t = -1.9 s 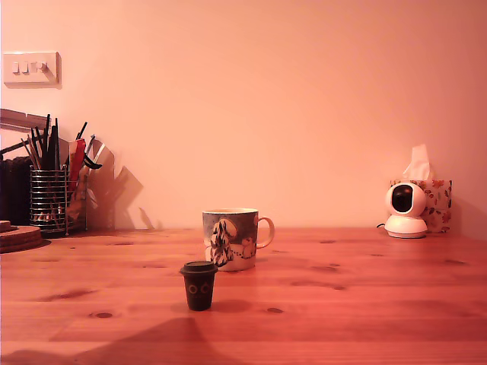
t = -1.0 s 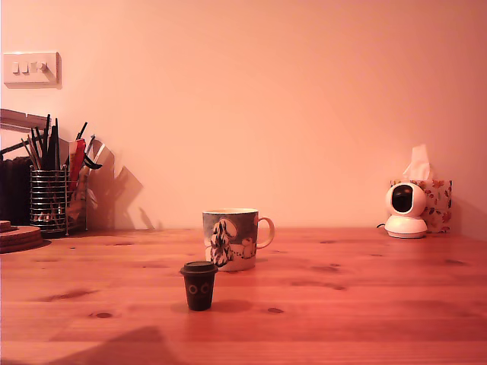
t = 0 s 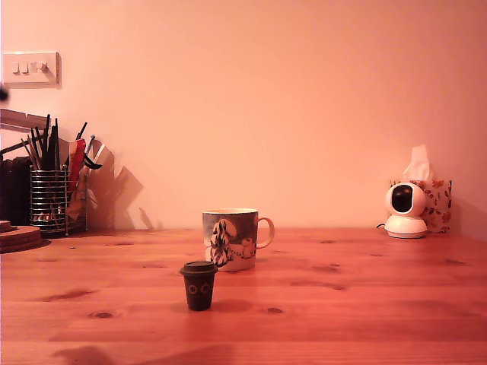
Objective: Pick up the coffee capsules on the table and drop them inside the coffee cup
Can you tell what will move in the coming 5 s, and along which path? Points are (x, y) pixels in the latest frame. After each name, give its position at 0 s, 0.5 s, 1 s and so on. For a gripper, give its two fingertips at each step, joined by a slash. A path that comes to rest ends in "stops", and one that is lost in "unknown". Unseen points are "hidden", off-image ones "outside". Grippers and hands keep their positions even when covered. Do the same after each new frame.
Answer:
gripper: (5, 104)/(5, 104) (5, 155)/(5, 155) (7, 156)/(7, 156) (2, 176)/(10, 171) (20, 196)/(32, 188) (60, 227)/(77, 224) (101, 251)/(117, 254) (139, 280)/(155, 289) (177, 289)/(196, 297) (203, 290)/(224, 298) (207, 292)/(223, 298)

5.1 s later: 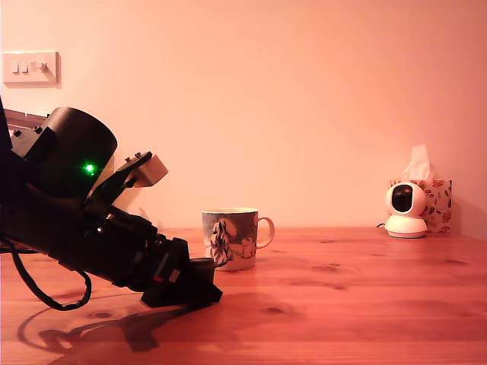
dark green coffee capsule: (199, 282) (202, 254) (206, 225) (210, 201) (214, 178) (218, 154) (221, 169) (224, 184) (224, 184) hidden hidden
gripper: (209, 293)/(220, 297) (210, 291)/(220, 293) (212, 241)/(222, 238) (220, 202)/(232, 198) (214, 160)/(225, 155) (221, 163)/(232, 158) (226, 193)/(237, 189) (227, 198)/(238, 195) (225, 199)/(240, 195) (218, 202)/(245, 194) (227, 201)/(234, 199)

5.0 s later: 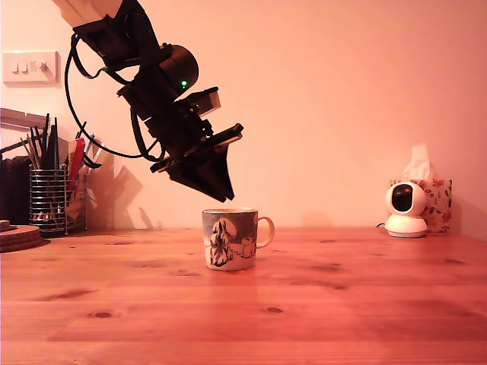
blue coffee capsule: hidden hidden hidden hidden hidden hidden (135, 293) (82, 261) stops
gripper: (227, 201)/(234, 199) (219, 167)/(220, 166) (191, 130)/(191, 130) (116, 103)/(117, 103) (56, 111)/(56, 111) outside outside outside outside outside outside

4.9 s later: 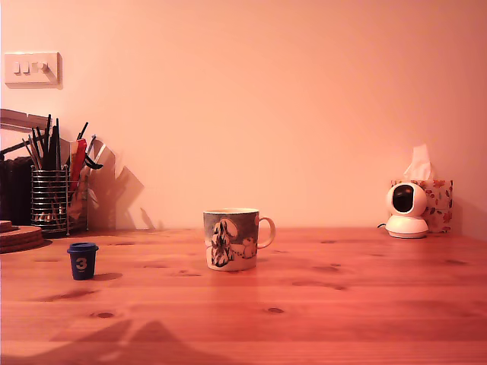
blue coffee capsule: (82, 261) (82, 261) (82, 261) (82, 261) (82, 261) (82, 261) (82, 261) (82, 261) (83, 261) (91, 245) (114, 206)
gripper: outside outside/(5, 144) outside/(20, 184) (5, 225)/(46, 221) (16, 249)/(62, 247) (44, 259)/(86, 258) (72, 261)/(109, 260) (76, 268)/(108, 267) (84, 268)/(100, 268) (93, 268)/(107, 268) (105, 221)/(118, 219)

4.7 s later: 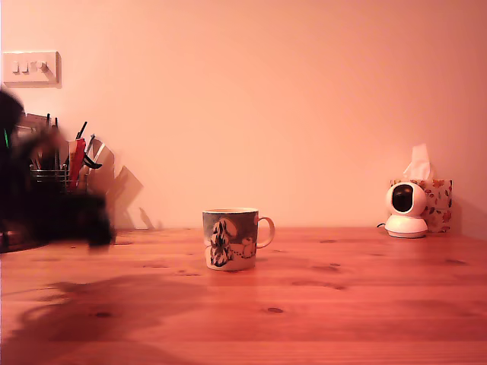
blue coffee capsule: (98, 229) (124, 191) (140, 158) (154, 136) (186, 142) (208, 165) (229, 189) (227, 189) hidden hidden hidden
gripper: (100, 242)/(114, 241) (117, 216)/(130, 214) (143, 163)/(154, 160) (155, 144)/(165, 141) (188, 155)/(198, 152) (220, 178)/(229, 175) (229, 201)/(239, 199) (226, 201)/(235, 200) (218, 201)/(238, 200) (220, 202)/(232, 202) (218, 195)/(218, 195)

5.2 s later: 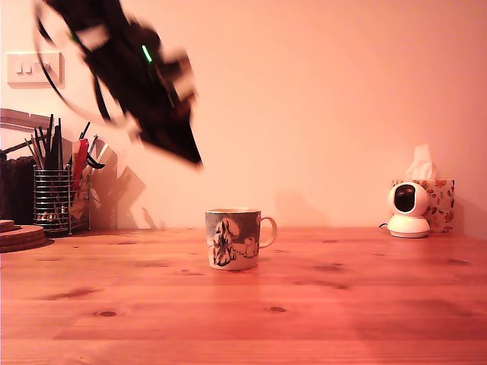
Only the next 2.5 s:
gripper: (203, 169)/(203, 169) (171, 114)/(171, 114) (93, 106)/(93, 106) (23, 107)/(24, 107) outside outside

